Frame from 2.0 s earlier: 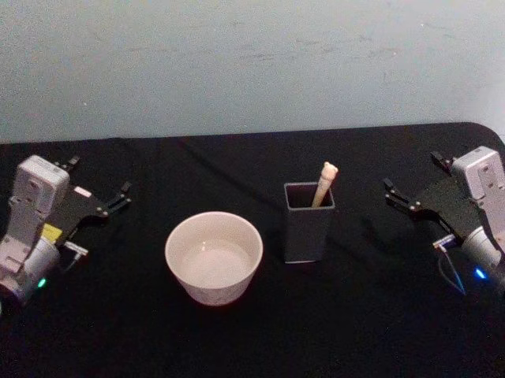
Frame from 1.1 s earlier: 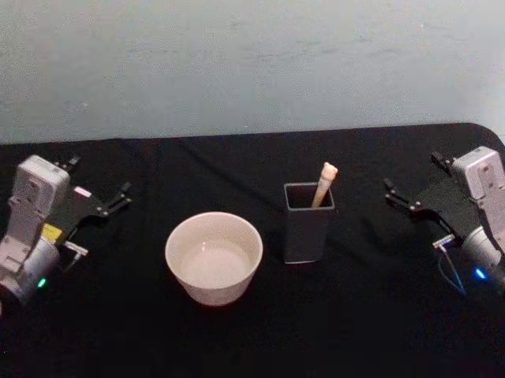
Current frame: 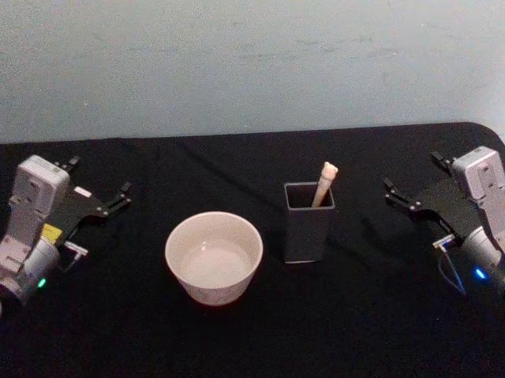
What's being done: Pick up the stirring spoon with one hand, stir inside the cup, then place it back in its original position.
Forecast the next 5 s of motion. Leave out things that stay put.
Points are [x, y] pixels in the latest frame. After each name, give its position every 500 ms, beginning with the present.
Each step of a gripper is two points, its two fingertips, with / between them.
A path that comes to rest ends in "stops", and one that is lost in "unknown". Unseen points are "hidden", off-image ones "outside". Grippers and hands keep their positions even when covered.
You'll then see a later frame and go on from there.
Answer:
metal spoon with cream handle: [316, 205] [316, 205] [316, 205] [316, 205] [316, 205] [316, 205] [316, 205] [316, 205] [316, 203] [314, 191] [318, 159]
robot's right gripper: [390, 183]/[435, 157] [390, 183]/[435, 157] [388, 180]/[433, 156] [359, 192]/[396, 168] [326, 195]/[359, 173] [308, 184]/[341, 162] [306, 183]/[339, 160] [312, 177]/[331, 164] [320, 174]/[327, 169] [316, 163]/[323, 157] [324, 129]/[332, 122]

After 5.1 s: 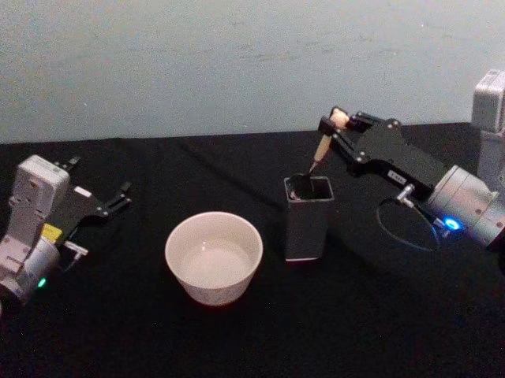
metal spoon with cream handle: [319, 155] [311, 129] [262, 156] [238, 192] [225, 212] [216, 222] [222, 221] [237, 231] [212, 248] [217, 222] [234, 222]
robot's right gripper: [326, 122]/[334, 115] [324, 92]/[332, 85] [267, 118]/[274, 109] [237, 167]/[243, 157] [221, 188]/[227, 178] [210, 199]/[216, 189] [216, 196]/[222, 186] [235, 208]/[241, 197] [208, 227]/[214, 215] [212, 198]/[219, 187] [229, 197]/[235, 186]

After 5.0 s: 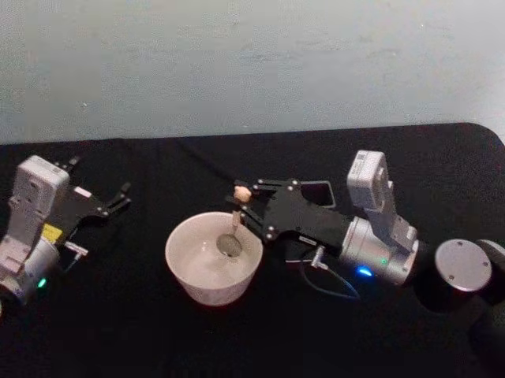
metal spoon with cream handle: [235, 222] [231, 242] [211, 236] [224, 228] [233, 228] [222, 248] [209, 228] [222, 216] [232, 222] [229, 245] [210, 245]
robot's right gripper: [230, 198]/[237, 187] [224, 231]/[230, 219] [204, 213]/[210, 202] [213, 196]/[220, 185] [234, 201]/[240, 191] [215, 232]/[221, 220] [203, 200]/[209, 190] [216, 191]/[223, 181] [230, 194]/[237, 184] [224, 227]/[230, 216] [200, 220]/[206, 209]

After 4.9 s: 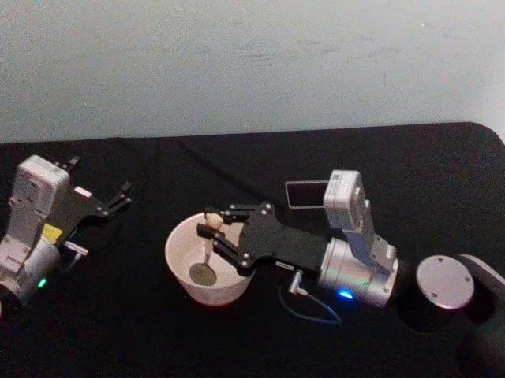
metal spoon with cream handle: [208, 250] [219, 225] [228, 202] [252, 169] [295, 138] [309, 142] [316, 153] [320, 168] [309, 192] [306, 204] [305, 205]
robot's right gripper: [203, 227]/[208, 216] [213, 196]/[219, 186] [221, 185]/[228, 175] [251, 132]/[258, 121] [304, 102]/[313, 92] [326, 118]/[334, 108] [330, 125]/[338, 115] [325, 137]/[333, 127] [309, 163]/[316, 154] [305, 176]/[312, 168] [304, 177]/[311, 170]

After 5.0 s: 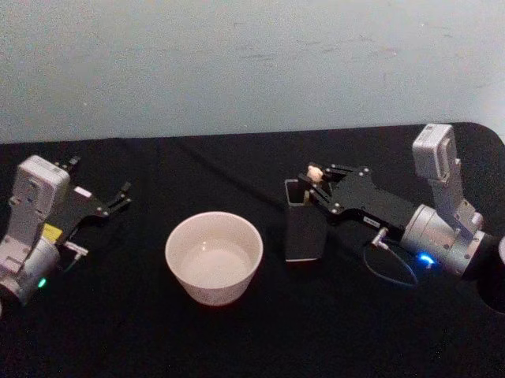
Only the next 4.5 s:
metal spoon with cream handle: [305, 205] [311, 206] [316, 204] stops
robot's right gripper: [304, 177]/[311, 170] [299, 181]/[314, 164] [292, 190]/[321, 157] [317, 126]/[356, 93] [365, 127]/[410, 107] [347, 173]/[389, 155] [348, 171]/[390, 152] stops

